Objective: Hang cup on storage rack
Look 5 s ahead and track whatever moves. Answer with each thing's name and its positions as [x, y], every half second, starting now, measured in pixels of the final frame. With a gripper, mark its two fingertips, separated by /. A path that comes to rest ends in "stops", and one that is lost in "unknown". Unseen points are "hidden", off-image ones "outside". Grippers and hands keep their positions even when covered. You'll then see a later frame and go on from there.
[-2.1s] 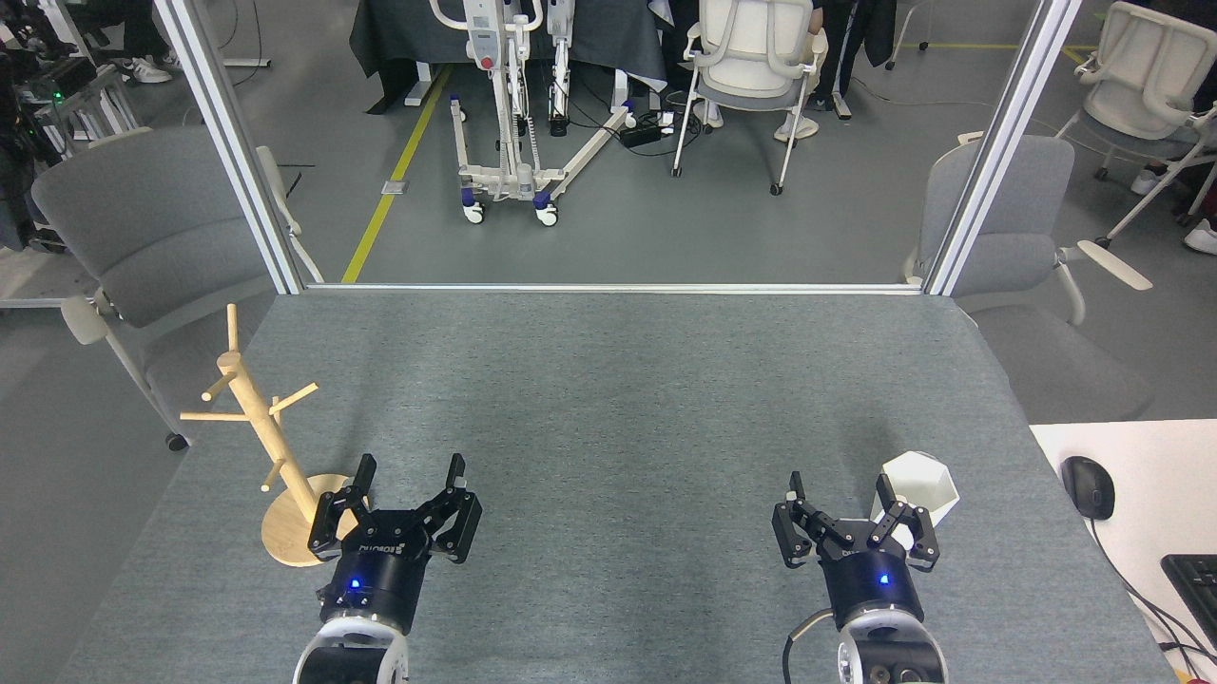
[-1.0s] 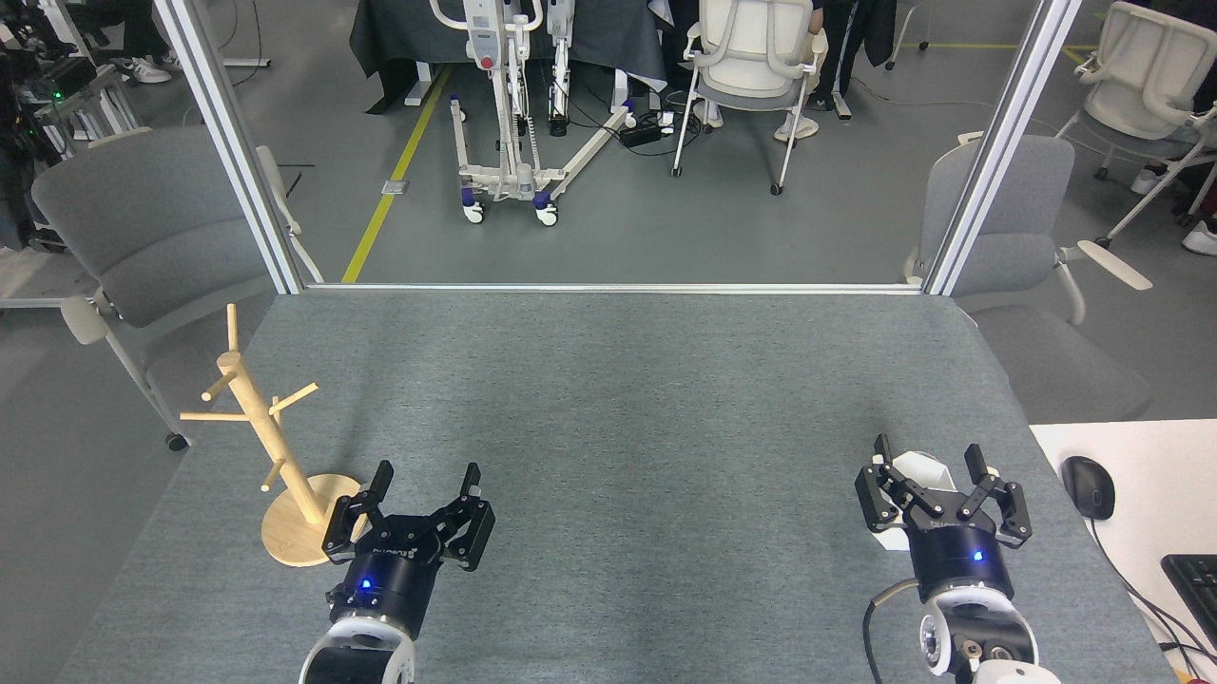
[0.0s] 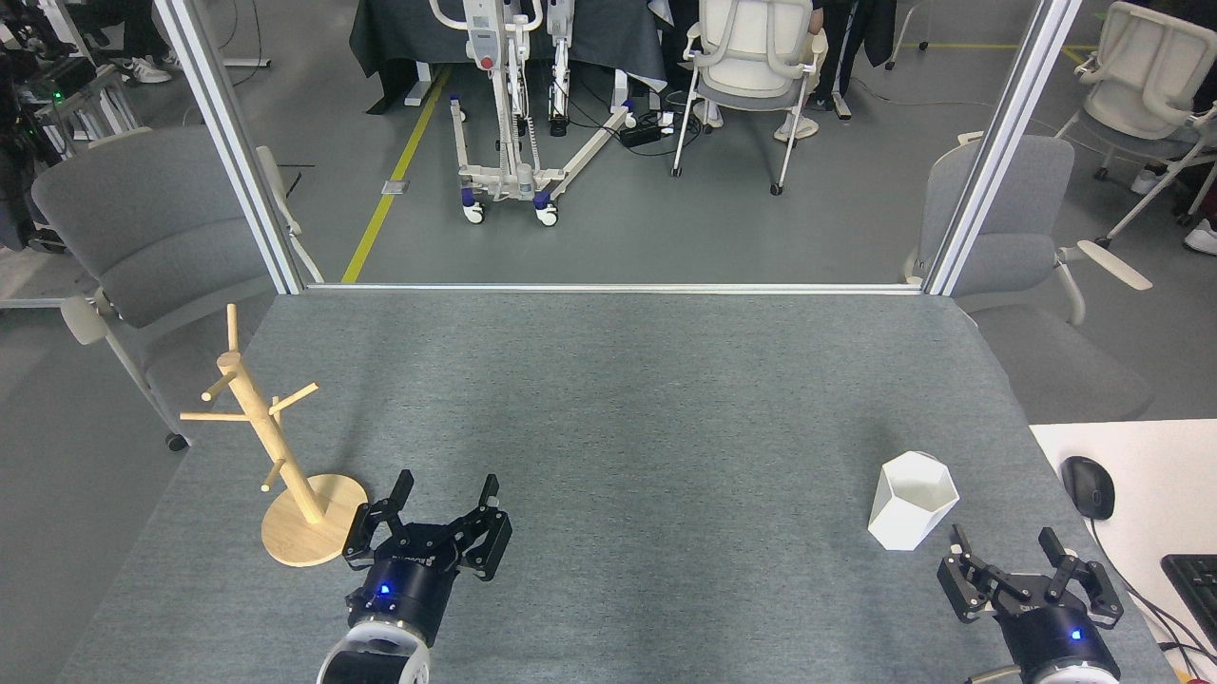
robot's right gripper: [1047, 534]/[963, 532] [1020, 530]/[938, 530] [986, 522]/[907, 525] [971, 519]/[895, 523] [958, 509]/[883, 513] [956, 508]/[882, 513] [960, 498]/[886, 501] [961, 502]/[888, 505] [959, 491]/[886, 493] stops

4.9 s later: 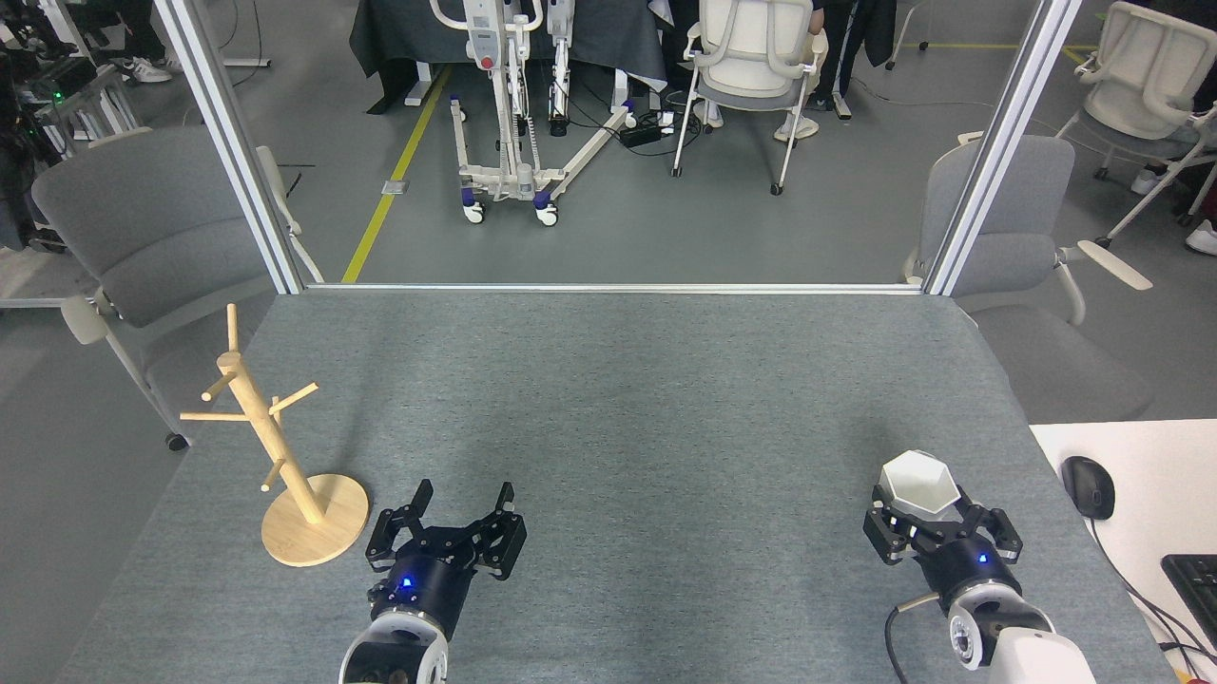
white hexagonal cup: [913, 500] [913, 500] [913, 500] [913, 500] [913, 500] [911, 496] [911, 495] [924, 468] [946, 387] [860, 371] [788, 378]
robot's left gripper: [437, 481]/[510, 484] [435, 481]/[508, 485] [435, 484]/[508, 487] [435, 484]/[508, 487] [434, 484]/[507, 486] [433, 486]/[506, 488] [432, 486]/[505, 489] [432, 487]/[505, 489] [432, 487]/[506, 489] [488, 476]/[563, 494] [591, 452]/[664, 498]
robot's right gripper: [954, 491]/[883, 493] [952, 483]/[881, 484] [947, 489]/[877, 490] [947, 489]/[876, 489] [947, 484]/[877, 485] [944, 473]/[876, 473] [930, 469]/[887, 469] [932, 445]/[901, 446] [987, 341]/[953, 337] [877, 339]/[864, 337] [798, 341]/[791, 340]

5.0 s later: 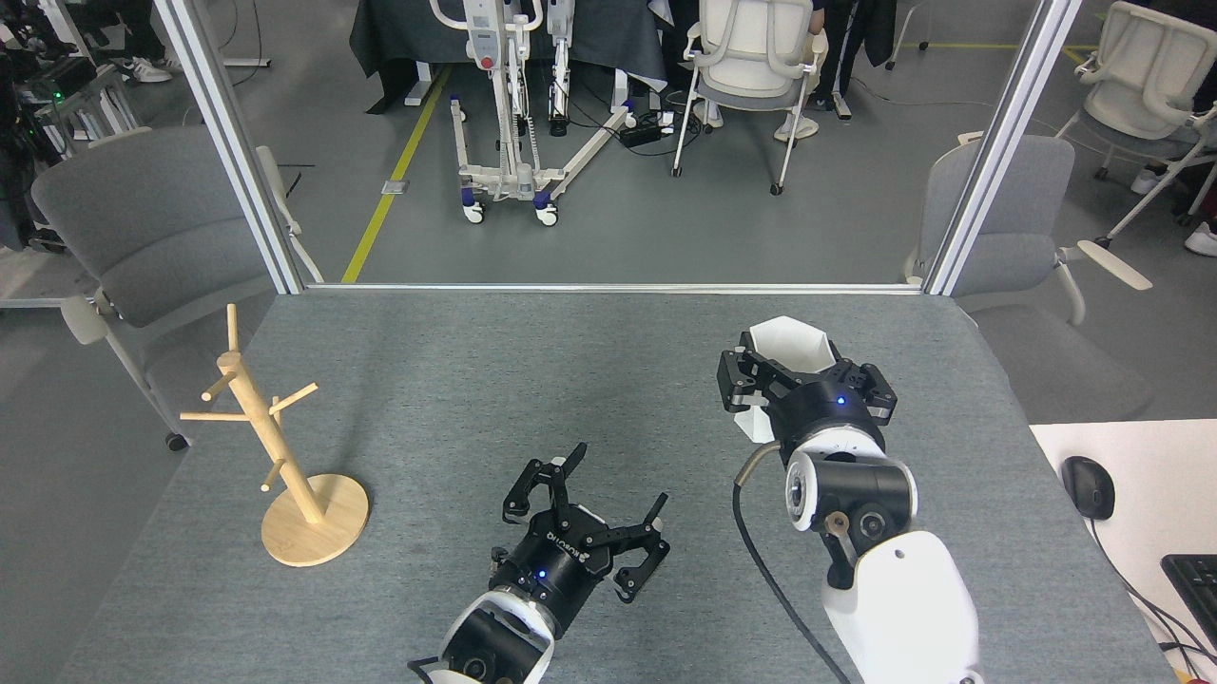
white hexagonal cup: [784, 378] [736, 408] [718, 425] [705, 432] [692, 447] [689, 452] [684, 457] [665, 483] [559, 530] [344, 555] [157, 545]
robot's left gripper: [593, 450]/[666, 496] [652, 456]/[718, 512] [662, 445]/[727, 496] [668, 450]/[732, 492] [681, 439]/[722, 463] [703, 455]/[703, 455] [696, 461]/[696, 461] [691, 493]/[691, 493] [588, 538]/[588, 538] [363, 601]/[363, 601] [177, 538]/[177, 538]
robot's right gripper: [795, 342]/[788, 342] [744, 375]/[739, 375] [722, 393]/[719, 393] [710, 399]/[710, 399] [694, 419]/[694, 419] [687, 427]/[687, 427] [725, 416]/[644, 421] [791, 339]/[705, 335] [995, 476]/[916, 472] [1032, 508]/[944, 501] [965, 482]/[883, 476]

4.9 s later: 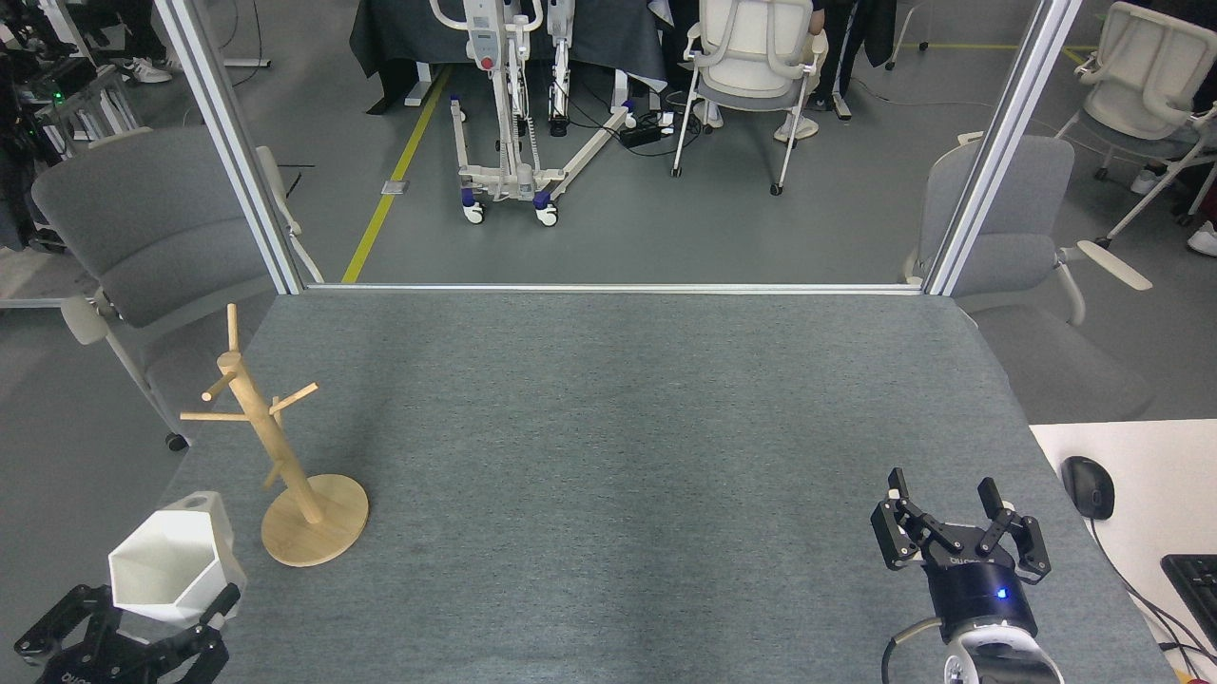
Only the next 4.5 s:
white hexagonal cup: [177, 562] [97, 494] [159, 466] [182, 460] [199, 462] [226, 452] [223, 460] stops
robot's left gripper: [211, 567]/[211, 567] [127, 495]/[127, 495] [183, 466]/[183, 466] [201, 459]/[201, 459] [179, 460]/[248, 473] [183, 475]/[267, 489] [208, 505]/[289, 515] [316, 524]/[388, 532] [472, 441]/[544, 454] [476, 424]/[553, 435]
robot's right gripper: [986, 484]/[902, 476] [903, 470]/[824, 471] [875, 469]/[798, 472] [881, 477]/[804, 477] [875, 470]/[799, 472] [879, 466]/[802, 468] [883, 454]/[806, 456] [890, 452]/[813, 454] [890, 445]/[812, 449] [889, 440]/[811, 443]

